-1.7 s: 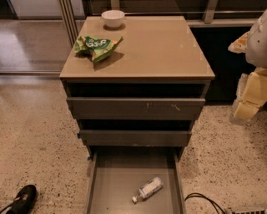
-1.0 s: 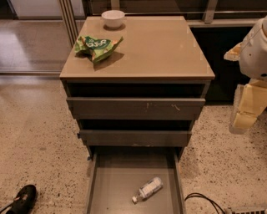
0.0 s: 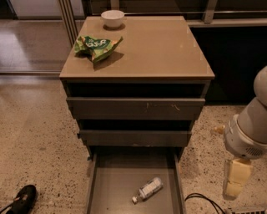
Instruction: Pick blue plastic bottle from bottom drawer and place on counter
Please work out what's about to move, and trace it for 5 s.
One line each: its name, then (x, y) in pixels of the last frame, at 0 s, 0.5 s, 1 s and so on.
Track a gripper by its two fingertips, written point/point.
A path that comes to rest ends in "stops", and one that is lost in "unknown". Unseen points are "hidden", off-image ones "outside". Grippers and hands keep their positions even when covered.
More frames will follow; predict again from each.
robot gripper: (229, 198)/(213, 130) (222, 198)/(209, 136) (216, 199)/(205, 143) (207, 198)/(198, 147) (194, 194)/(188, 148) (185, 191)/(180, 148) (180, 194)/(177, 152) (173, 197)/(172, 157) (168, 201)/(169, 161) (162, 204)/(166, 166) (161, 205)/(165, 167)

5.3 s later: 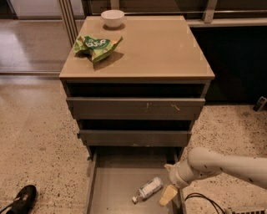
robot gripper: (161, 204)/(165, 166) (160, 200)/(162, 162) (157, 199)/(156, 163) (159, 200)/(157, 165) (156, 201)/(156, 164) (148, 199)/(152, 164) (149, 200)/(151, 166) (147, 205)/(149, 173) (146, 204)/(147, 172) (144, 203)/(145, 172) (142, 204)/(144, 173)

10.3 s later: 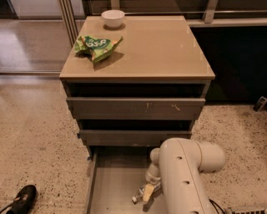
clear plastic bottle with blue label: (148, 190) (148, 193) (149, 195) (149, 195) (149, 195) (149, 195) (148, 196) (147, 197) (145, 199) stops
robot gripper: (145, 202)/(146, 176) (148, 204)/(147, 178) (149, 205)/(147, 179) (147, 206)/(148, 180) (146, 207)/(151, 181) (146, 209)/(150, 183) (144, 212)/(148, 186) (142, 212)/(146, 190) (143, 212)/(146, 192) (143, 209)/(146, 195) (144, 207)/(146, 195)

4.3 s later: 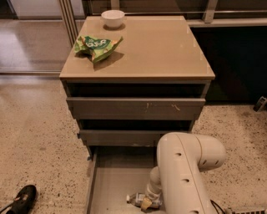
clear plastic bottle with blue label: (145, 201) (145, 201) (144, 193) (143, 180) (144, 173) (144, 171) (146, 169) (151, 163) (154, 151) (158, 139) (161, 132)
robot gripper: (143, 209)/(146, 195) (143, 208)/(146, 195) (142, 199)/(145, 187) (141, 186)/(145, 174) (142, 178)/(145, 167) (142, 176)/(146, 164) (145, 175)/(148, 163) (149, 170)/(152, 157) (153, 157)/(156, 144) (156, 144)/(160, 132) (159, 137)/(163, 125)

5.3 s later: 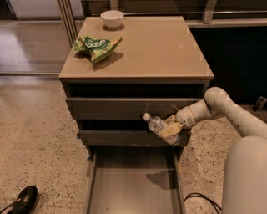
clear plastic bottle with blue label: (162, 130) (164, 131) (173, 129) (180, 121) (184, 110) (186, 101) (184, 96) (181, 78) (181, 66) (180, 57) (176, 51)
robot gripper: (161, 135)/(164, 123) (162, 137)/(166, 124) (172, 135)/(174, 120) (179, 129)/(181, 112) (184, 118)/(186, 102) (186, 109)/(188, 93) (184, 104)/(186, 87) (182, 86)/(183, 69) (181, 75)/(183, 56) (180, 67)/(183, 48) (175, 61)/(179, 43)

